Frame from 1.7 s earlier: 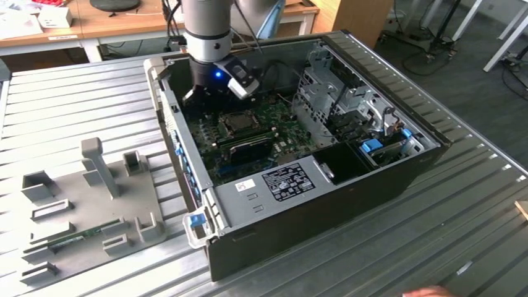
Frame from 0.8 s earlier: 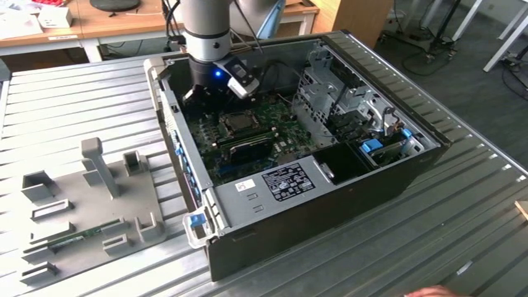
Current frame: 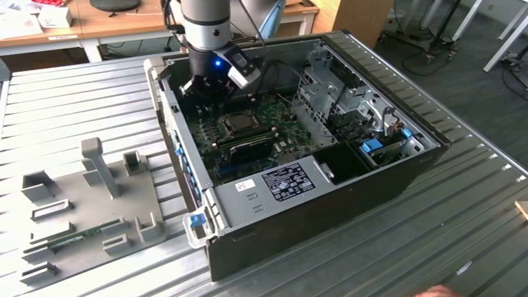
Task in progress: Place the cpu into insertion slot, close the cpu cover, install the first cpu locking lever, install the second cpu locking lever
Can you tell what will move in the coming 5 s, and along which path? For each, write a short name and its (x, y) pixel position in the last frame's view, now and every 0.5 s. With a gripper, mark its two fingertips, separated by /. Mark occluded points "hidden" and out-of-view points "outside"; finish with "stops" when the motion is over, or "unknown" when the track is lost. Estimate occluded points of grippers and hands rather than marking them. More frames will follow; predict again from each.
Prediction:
gripper: (217, 116)/(216, 116) (221, 114)/(220, 114) (227, 112)/(227, 112) (228, 105)/(228, 105) (228, 105)/(228, 105) (230, 104)/(230, 104) stops

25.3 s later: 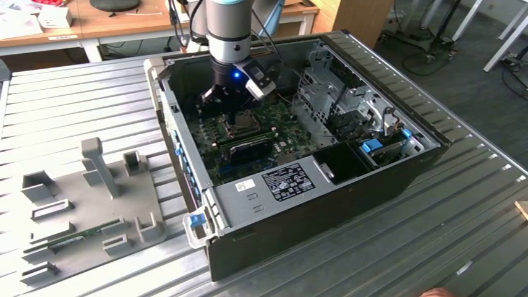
gripper: (233, 121)/(233, 121) (233, 118)/(233, 118) (233, 116)/(233, 116) (233, 116)/(233, 116) (236, 115)/(236, 115) (240, 114)/(240, 114) (243, 113)/(243, 113) stops

